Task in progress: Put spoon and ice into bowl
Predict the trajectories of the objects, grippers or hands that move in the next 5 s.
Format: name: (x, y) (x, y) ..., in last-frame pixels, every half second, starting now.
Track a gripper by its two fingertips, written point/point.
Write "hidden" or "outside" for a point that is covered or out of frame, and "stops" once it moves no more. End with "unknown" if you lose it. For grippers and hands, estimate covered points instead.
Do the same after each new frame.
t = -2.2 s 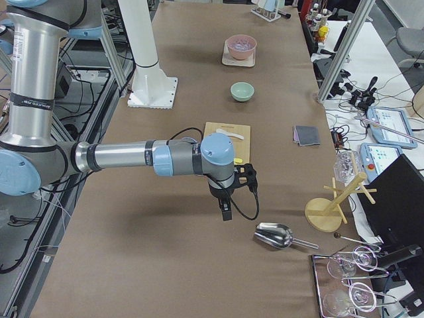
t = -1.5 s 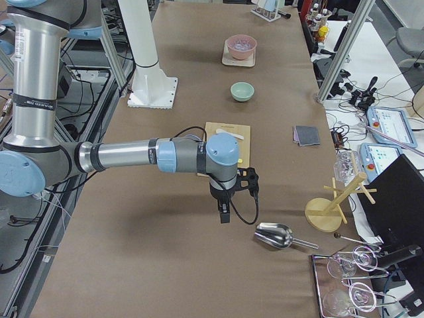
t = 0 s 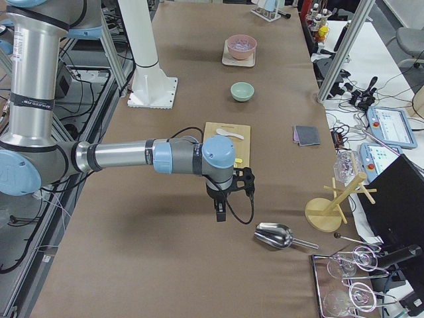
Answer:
white spoon: (229, 134) hidden hidden hidden hidden (229, 134) (229, 134) (229, 134) (229, 134) (229, 134) (233, 121)
left gripper: (221, 221)/(221, 218) (228, 212)/(228, 209) (234, 203)/(234, 200) (237, 190)/(237, 186) (234, 165)/(234, 162) (230, 141)/(230, 138) (229, 136)/(229, 133) (230, 136)/(230, 133) (232, 136)/(232, 133) (234, 136)/(234, 134) (239, 123)/(239, 121)
right gripper: outside outside outside outside outside (244, 28)/(240, 25) (244, 33)/(240, 29) (243, 38)/(239, 33) stops

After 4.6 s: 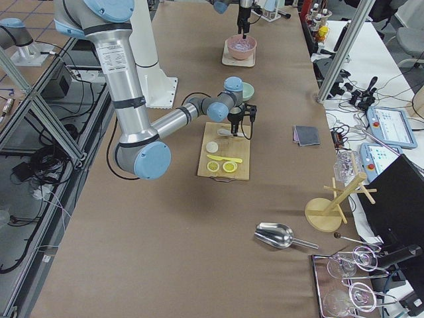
white spoon: (229, 134) (235, 116) (240, 98) (245, 89) (248, 91) (248, 93) stops
left gripper: (235, 136)/(235, 134) (240, 118)/(240, 116) (245, 100)/(245, 98) (249, 91)/(249, 89) (250, 91)/(250, 89) (250, 91)/(249, 89) (249, 92)/(248, 90) (248, 96)/(247, 93) (247, 99)/(246, 96) (247, 102)/(245, 99) (245, 103)/(244, 101)
right gripper: (244, 38)/(240, 34) (242, 41)/(238, 36) (240, 43)/(237, 39) (239, 44)/(236, 40) (239, 45)/(236, 41) (239, 44)/(237, 41) (240, 44)/(238, 41) (240, 45)/(238, 42) stops

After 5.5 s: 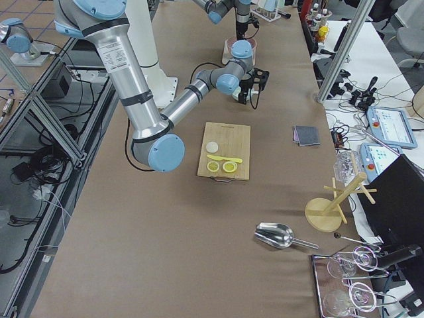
clear ice cube: hidden hidden (244, 60) hidden hidden hidden hidden hidden (239, 93) stops
left gripper: (243, 104)/(242, 101) (242, 117)/(241, 114) (242, 136)/(242, 133) (241, 148)/(241, 145) (240, 156)/(240, 153) (240, 163)/(240, 160) (240, 172)/(240, 168) (242, 183)/(242, 179) (244, 196)/(243, 193) (243, 201)/(242, 198) (237, 206)/(237, 203)
right gripper: (241, 46)/(239, 44) (242, 49)/(240, 47) (244, 57)/(243, 55) (246, 58)/(244, 55) (246, 52)/(245, 49) (247, 46)/(247, 43) (247, 28)/(246, 25) (246, 12)/(245, 9) outside outside outside

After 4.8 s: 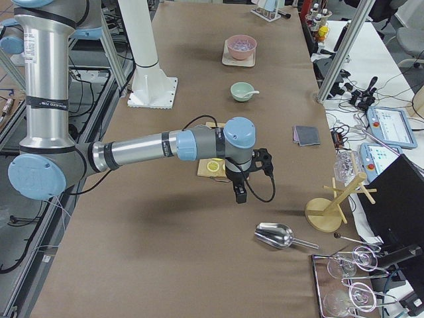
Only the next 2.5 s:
left gripper: (242, 203)/(241, 199) (232, 211)/(231, 208) (225, 217)/(225, 214) (225, 219)/(225, 216) stops

